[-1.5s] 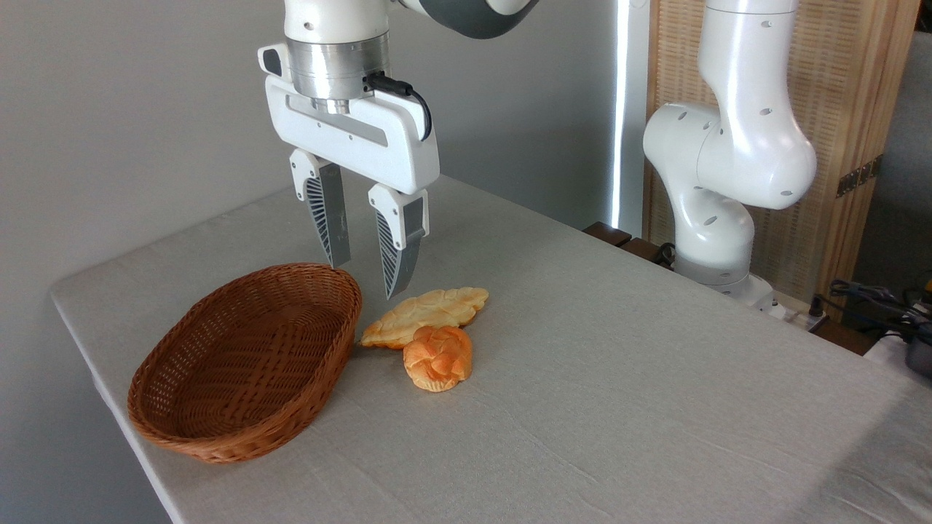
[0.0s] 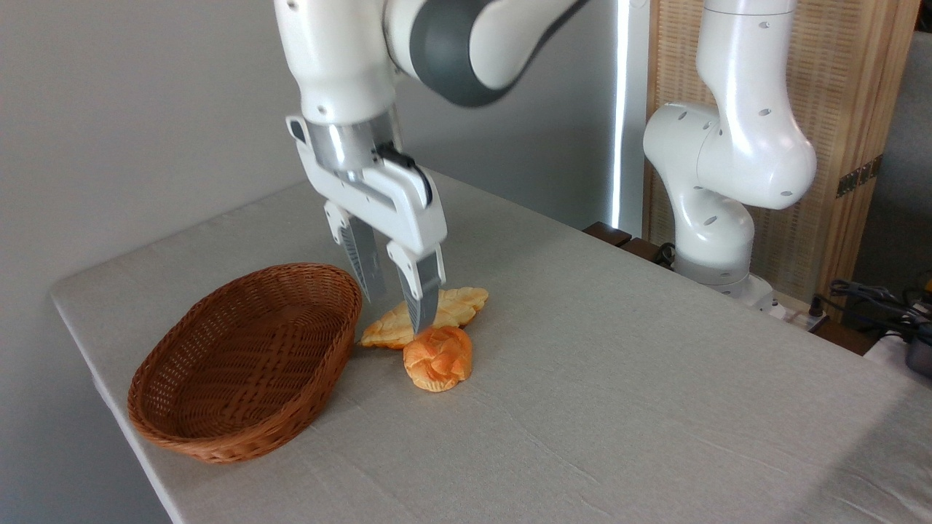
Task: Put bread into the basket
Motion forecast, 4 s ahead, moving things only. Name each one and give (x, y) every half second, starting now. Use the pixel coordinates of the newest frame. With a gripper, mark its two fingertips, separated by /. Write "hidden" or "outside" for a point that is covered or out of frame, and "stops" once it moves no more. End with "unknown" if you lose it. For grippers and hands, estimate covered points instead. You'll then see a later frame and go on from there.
round orange bread roll: (438, 358) (439, 359) (439, 360) (425, 353) (379, 336) (303, 333) (270, 345) (268, 354) (268, 354)
robot gripper: (370, 303)/(417, 336) (389, 325)/(425, 351) (408, 346)/(434, 366) (404, 351)/(424, 367) (359, 333)/(376, 349) (284, 331)/(300, 347) (243, 331)/(267, 356) (235, 307)/(272, 346) (242, 288)/(282, 326)

